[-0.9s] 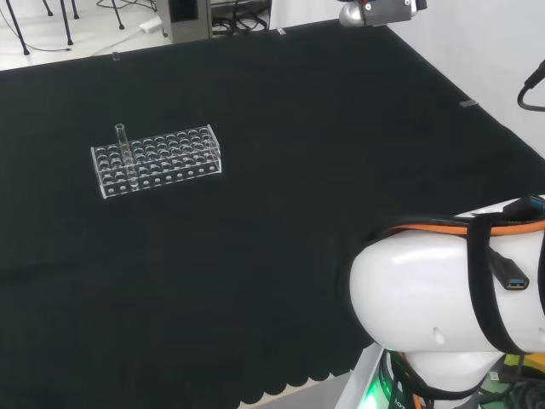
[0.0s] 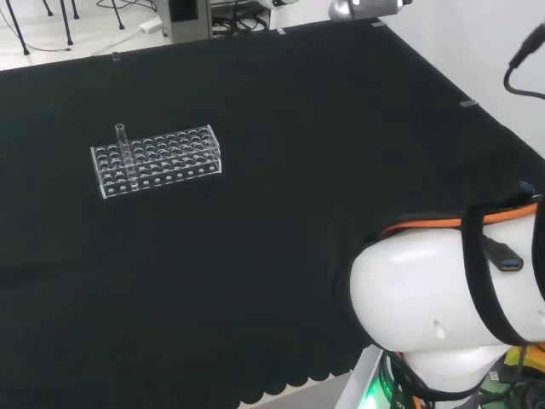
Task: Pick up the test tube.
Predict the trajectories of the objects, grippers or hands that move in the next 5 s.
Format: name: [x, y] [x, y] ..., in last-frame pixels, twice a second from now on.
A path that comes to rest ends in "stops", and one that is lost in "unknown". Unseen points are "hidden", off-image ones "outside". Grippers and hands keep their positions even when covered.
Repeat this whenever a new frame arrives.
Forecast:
robot's hand: outside outside outside [190, 0] [165, 28] [149, 58] [138, 87] [132, 118] [130, 135] [135, 140] [135, 132]

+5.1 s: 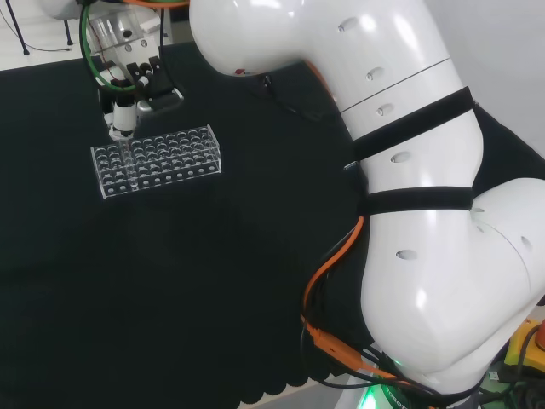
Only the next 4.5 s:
clear glass test tube: [128, 158] [128, 158] [127, 158] [127, 157] [126, 154] [125, 151] [123, 144] [120, 134] [119, 118] [120, 98]
robot's hand: [133, 130] [127, 132] [134, 136] [135, 135] [121, 139] [123, 137] [128, 123] [128, 116] [130, 95] [130, 72]

